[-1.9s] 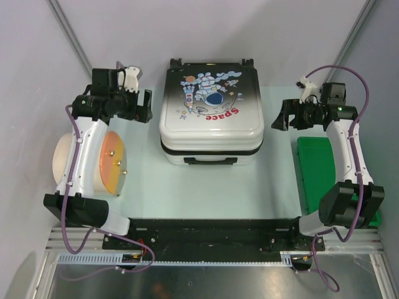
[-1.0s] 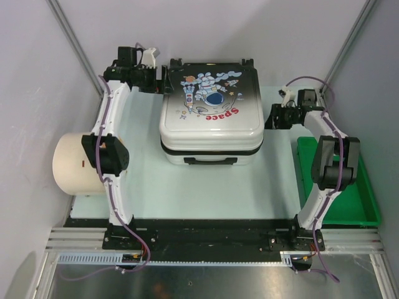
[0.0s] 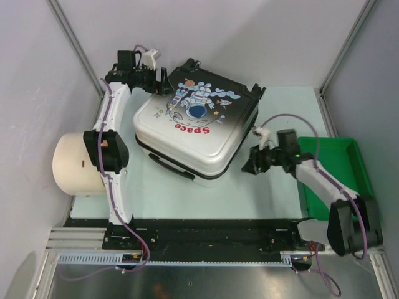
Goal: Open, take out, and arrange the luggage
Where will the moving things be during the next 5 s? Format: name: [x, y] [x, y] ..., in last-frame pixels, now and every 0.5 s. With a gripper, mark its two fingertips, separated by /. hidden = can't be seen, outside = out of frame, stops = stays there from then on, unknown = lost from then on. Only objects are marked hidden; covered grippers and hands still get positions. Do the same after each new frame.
space-themed suitcase: [197, 121] [197, 121] [197, 121] [197, 121] [212, 124] [201, 118] [194, 117] stops
robot's left gripper: [163, 88]/[176, 91] [162, 88]/[176, 98] [154, 79]/[169, 82] [170, 84]/[181, 85] [188, 78]/[200, 82] [130, 74]/[151, 78] [149, 104]/[165, 110] [161, 115]/[176, 123] [163, 124]/[178, 131] [164, 126]/[178, 132] [161, 123]/[177, 130]
robot's right gripper: [241, 169]/[247, 166] [269, 137]/[281, 131] [261, 145]/[268, 137] [256, 167]/[261, 156] [236, 187]/[241, 173] [196, 181]/[201, 164] [230, 140]/[243, 127] [235, 160]/[244, 155] [230, 152]/[236, 148] [228, 151]/[234, 148] [241, 146]/[241, 146]

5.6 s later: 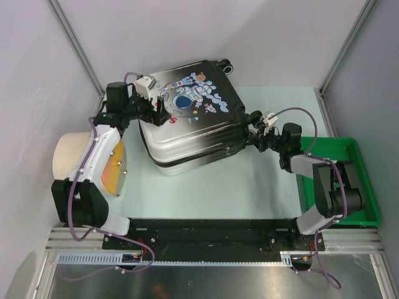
space-themed suitcase: [194, 116] [196, 115] [196, 115] [196, 115] [197, 116] [199, 118] [202, 119] [203, 120] [204, 117] [205, 112] [205, 111]
robot's left gripper: [154, 108]/[170, 116] [155, 100]/[171, 108] [157, 93]/[171, 100] [157, 89]/[172, 96] [143, 101]/[158, 102] [143, 121]/[158, 117] [153, 94]/[164, 93] [143, 93]/[157, 92] [150, 132]/[163, 128] [149, 104]/[163, 101] [153, 100]/[170, 108]
robot's right gripper: [249, 137]/[249, 137] [252, 127]/[252, 127] [248, 117]/[248, 117] [237, 105]/[238, 104] [248, 107]/[255, 108] [246, 127]/[251, 130] [235, 159]/[241, 160] [246, 159]/[253, 156] [232, 163]/[239, 153] [199, 164]/[203, 150] [230, 151]/[240, 141]

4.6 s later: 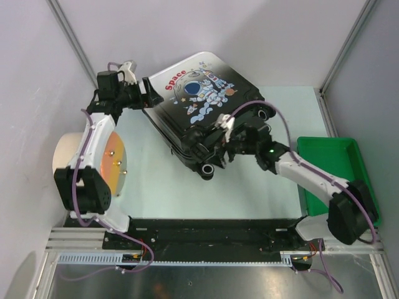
robot's left gripper: [147, 100]/[163, 99] [166, 111]/[182, 122] [174, 127]/[188, 141] [191, 139]/[199, 159] [220, 147]/[217, 171] [212, 151]/[210, 169] [200, 147]/[198, 164] [198, 147]/[195, 163] [196, 147]/[192, 164] [189, 127]/[195, 147] [138, 94]/[156, 95]
robot's right gripper: [205, 160]/[211, 147] [226, 160]/[235, 149] [219, 151]/[228, 144] [230, 142]/[230, 142] [232, 141]/[232, 141] [245, 136]/[245, 136] [261, 122]/[261, 122] [261, 110]/[261, 110] [247, 98]/[247, 98] [249, 99]/[257, 98] [251, 112]/[258, 115]

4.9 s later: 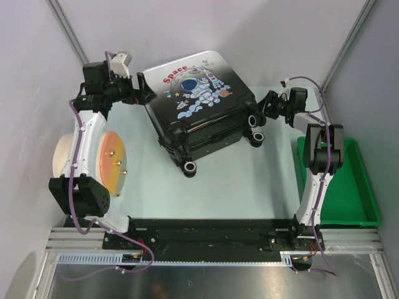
space-themed suitcase: [200, 107] [199, 108] [199, 113] [205, 121] [205, 121] [203, 119] [198, 113] stops
robot's left gripper: [139, 92]/[157, 94] [144, 103]/[160, 99] [149, 100]/[162, 96] [171, 82]/[186, 85] [173, 99]/[190, 113] [172, 135]/[188, 144] [158, 108]/[176, 118] [167, 131]/[183, 143] [168, 137]/[186, 147] [183, 147]/[199, 160] [190, 151]/[197, 157]
robot's right gripper: [251, 110]/[258, 113] [252, 132]/[257, 136] [243, 149]/[246, 150] [239, 172]/[244, 171] [251, 158]/[259, 152] [220, 164]/[226, 155] [222, 149]/[233, 135] [232, 158]/[245, 148] [225, 152]/[236, 143] [232, 144]/[232, 144] [235, 144]/[235, 144]

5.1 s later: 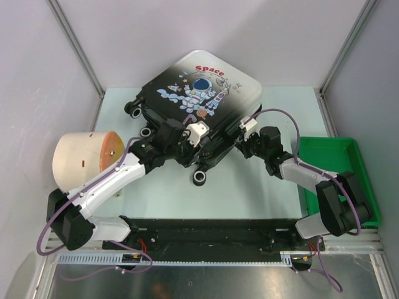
space-themed suitcase: [198, 113] [202, 123] [202, 124] [201, 123] [201, 122] [201, 122] [201, 123] [200, 125] [200, 124] [209, 126] [203, 126]
robot's left gripper: [189, 151]/[197, 159] [178, 162]/[183, 172] [167, 159]/[172, 169] [167, 157]/[170, 168] [167, 155]/[170, 166] [167, 156]/[170, 166] [157, 127]/[171, 141] [148, 116]/[165, 115] [160, 99]/[171, 99] [187, 79]/[201, 85] [141, 81]/[161, 75]
robot's right gripper: [237, 144]/[237, 144] [244, 155]/[244, 155] [271, 136]/[271, 136] [265, 121]/[265, 121] [255, 112]/[255, 112] [246, 105]/[246, 105] [245, 105]/[245, 105] [244, 115]/[244, 115] [249, 138]/[249, 138] [235, 170]/[235, 170] [219, 174]/[219, 174]

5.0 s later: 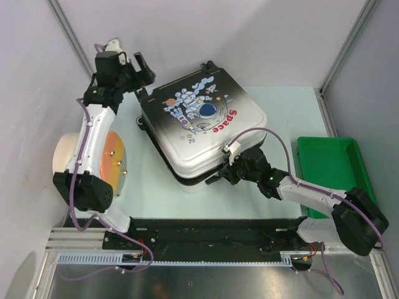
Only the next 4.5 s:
robot's left gripper: [135, 82]/[155, 75] [136, 100]/[153, 90] [131, 99]/[145, 88] [134, 103]/[149, 92] [142, 98]/[149, 93] [142, 98]/[150, 92] [143, 94]/[151, 89] [145, 91]/[153, 87] [144, 89]/[153, 85] [135, 90]/[153, 84]
robot's right gripper: [218, 173]/[218, 173] [222, 171]/[222, 171] [222, 171]/[222, 171] [222, 171]/[222, 171] [224, 170]/[224, 170] [261, 151]/[261, 151] [269, 135]/[269, 135] [257, 120]/[257, 120] [253, 117]/[259, 110] [285, 91]/[301, 82]

